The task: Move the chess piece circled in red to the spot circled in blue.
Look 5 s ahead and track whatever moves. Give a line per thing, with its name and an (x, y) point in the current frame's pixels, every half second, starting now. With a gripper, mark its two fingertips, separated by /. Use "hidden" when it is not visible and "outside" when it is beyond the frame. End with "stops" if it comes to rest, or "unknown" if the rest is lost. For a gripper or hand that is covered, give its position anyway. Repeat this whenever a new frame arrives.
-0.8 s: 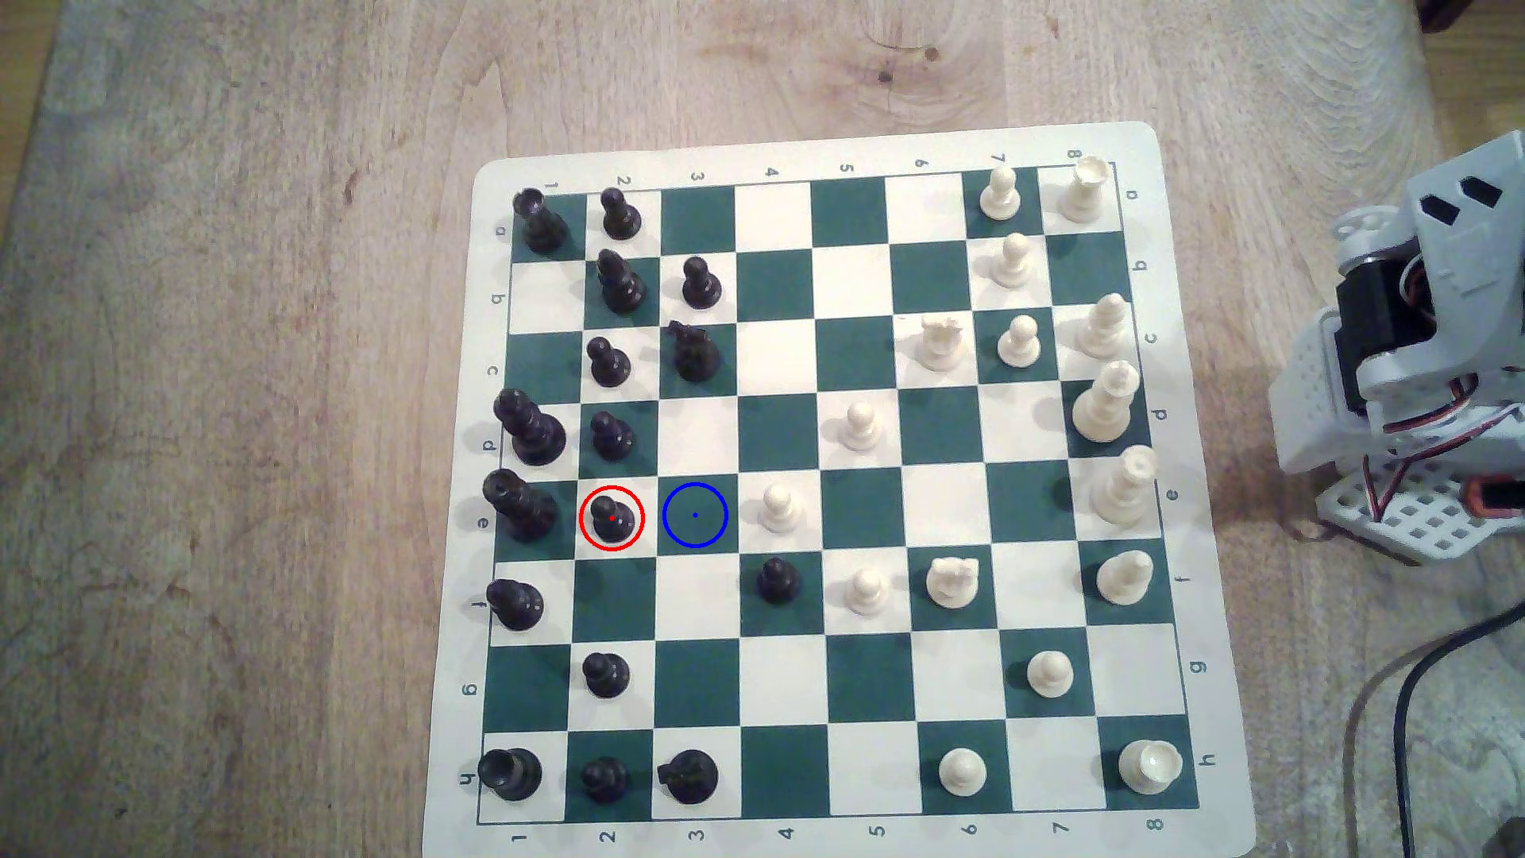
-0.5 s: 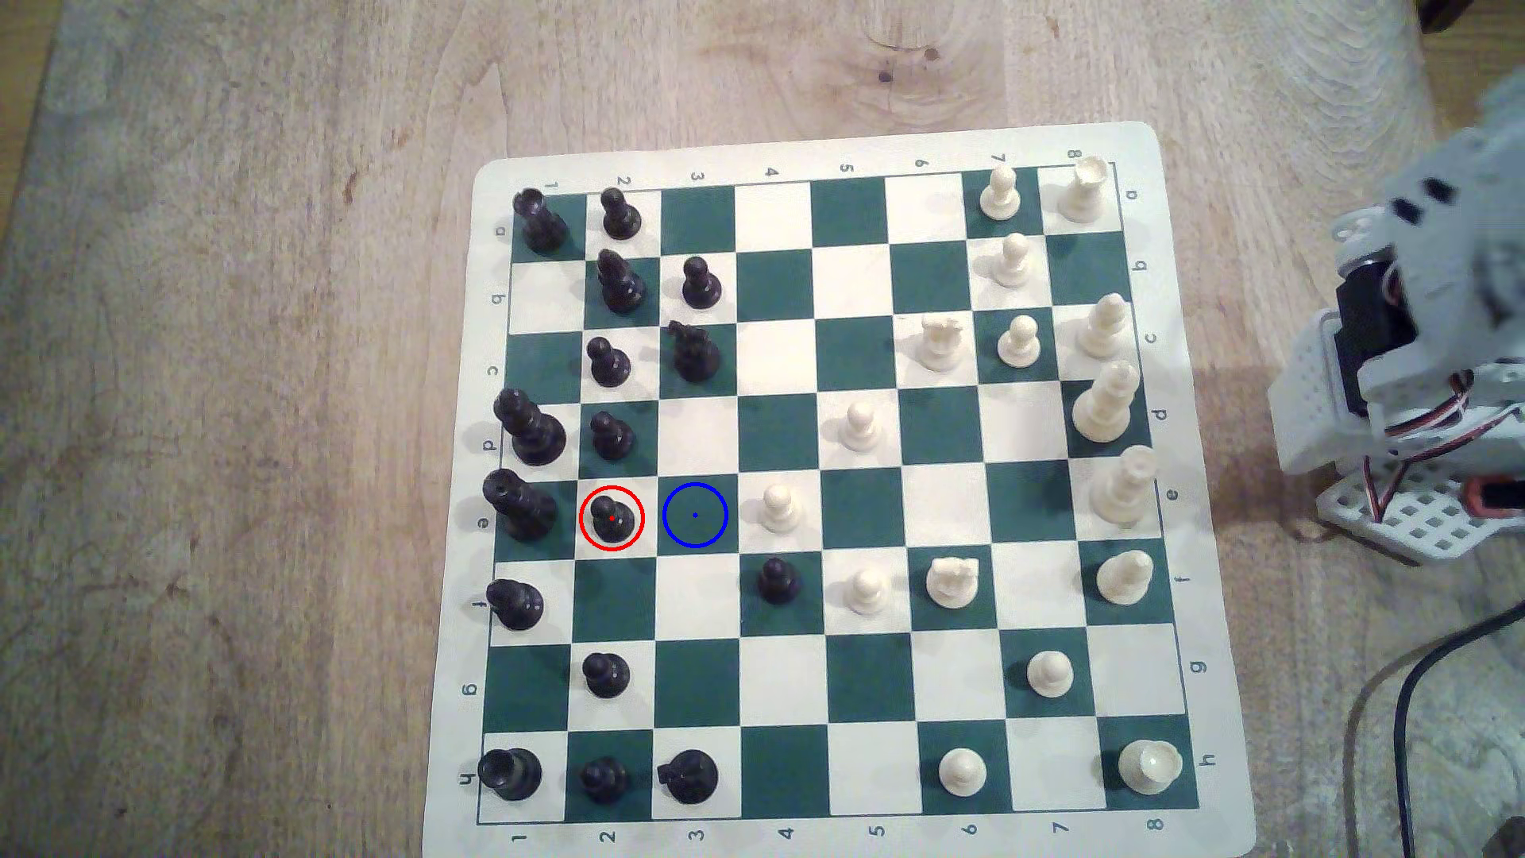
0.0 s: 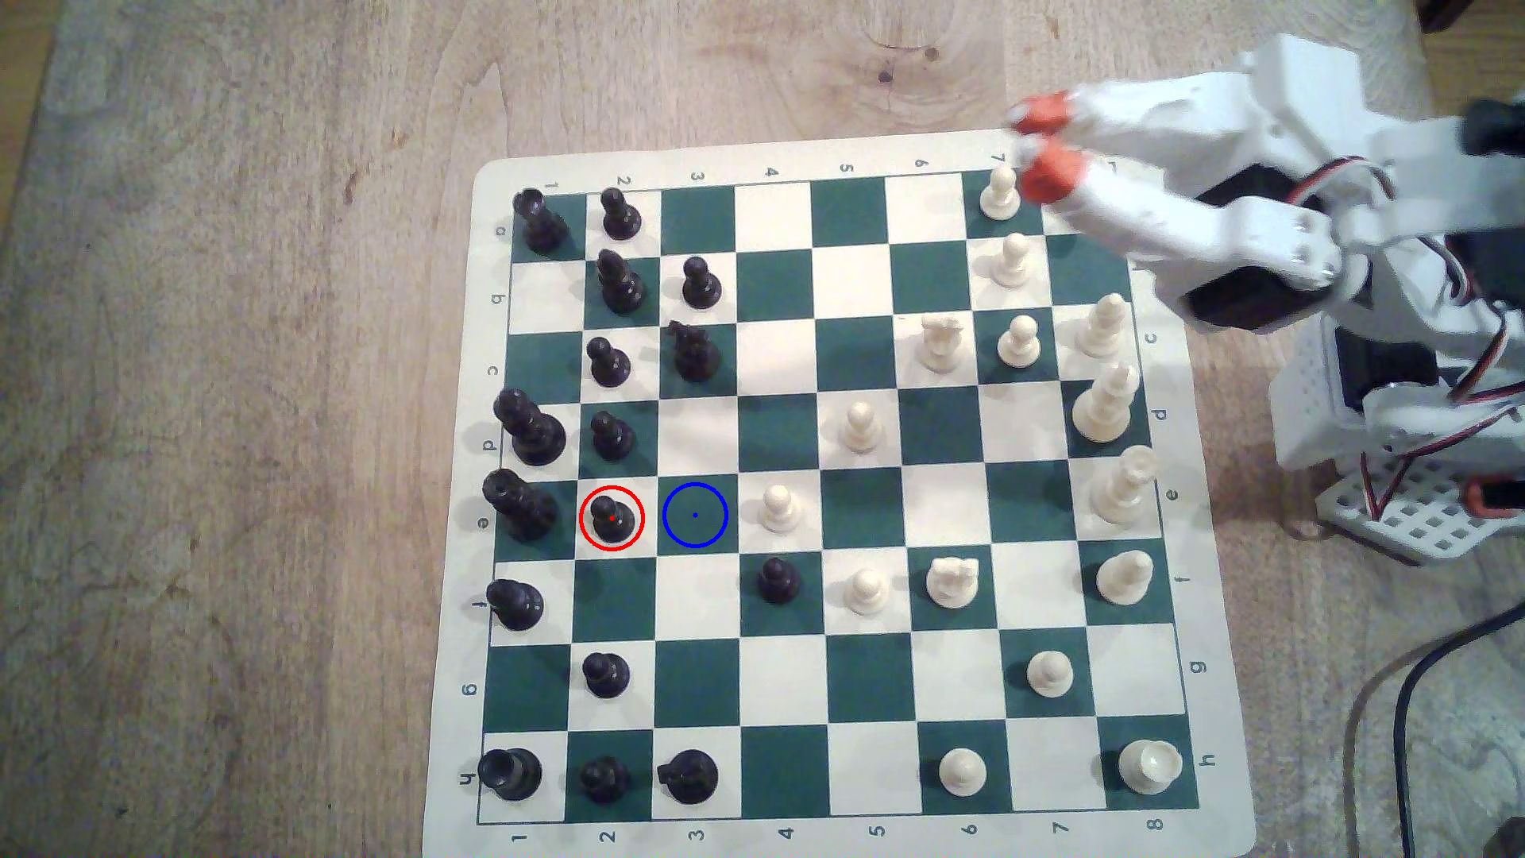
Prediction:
gripper: (951, 205)/(951, 198) (830, 370)/(828, 354) (742, 468)/(736, 434) (689, 464)/(687, 413) (660, 498)/(658, 437) (634, 507)/(632, 446) (617, 511)/(615, 451) (595, 520)/(593, 467) (600, 530)/(598, 488) (600, 533)/(600, 519) (577, 528)/(576, 514)

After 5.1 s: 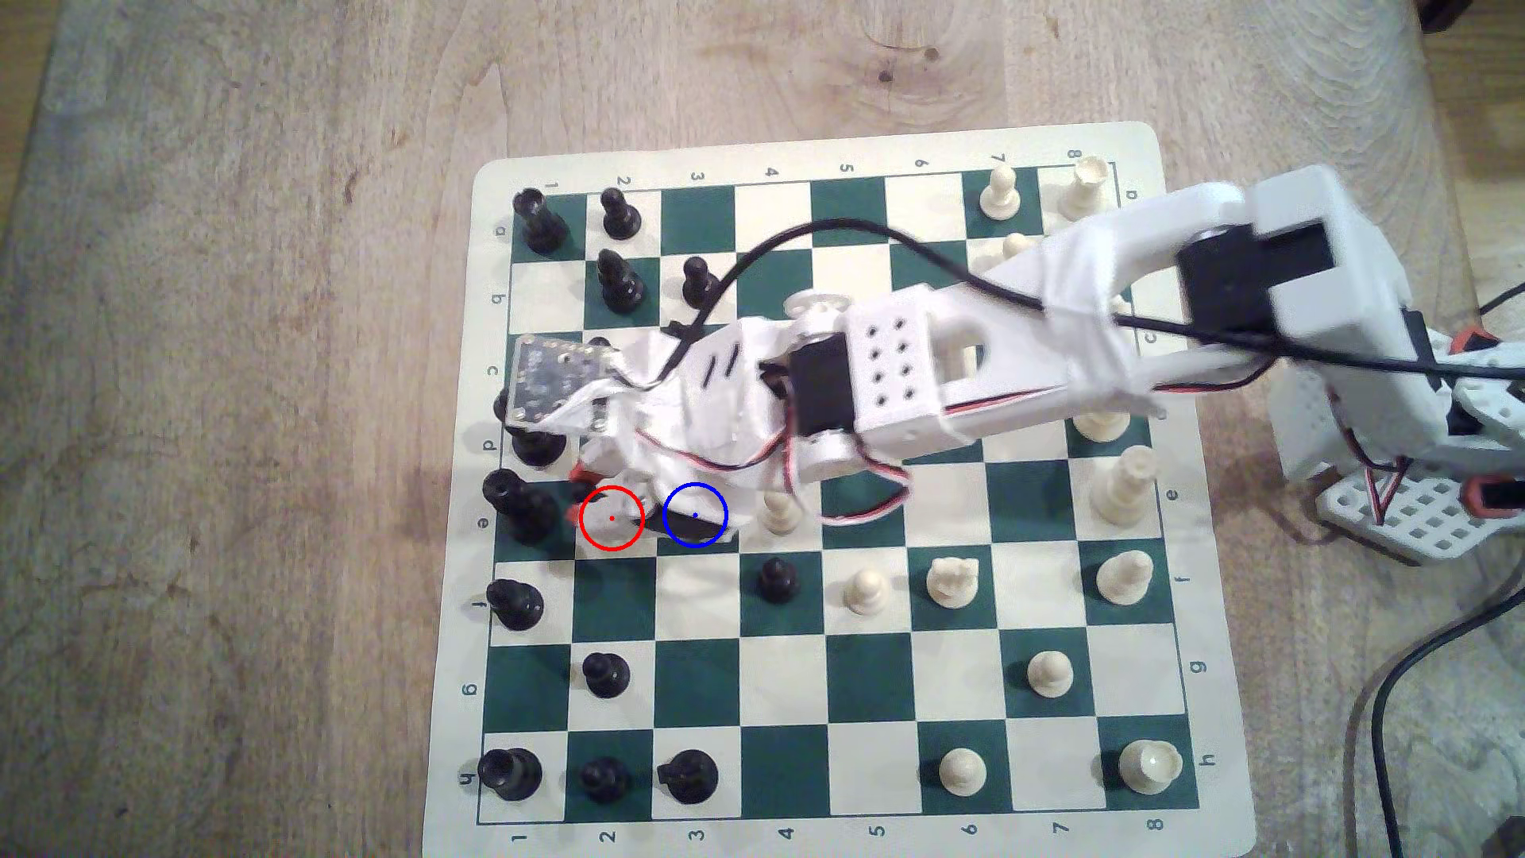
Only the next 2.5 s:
black pawn: (593, 503) (671, 505) (692, 507) stops
gripper: (581, 527)/(580, 513) (657, 531)/(656, 517) (679, 535)/(677, 521) (674, 534)/(673, 520) (673, 522)/(672, 508) (683, 535)/(682, 521)

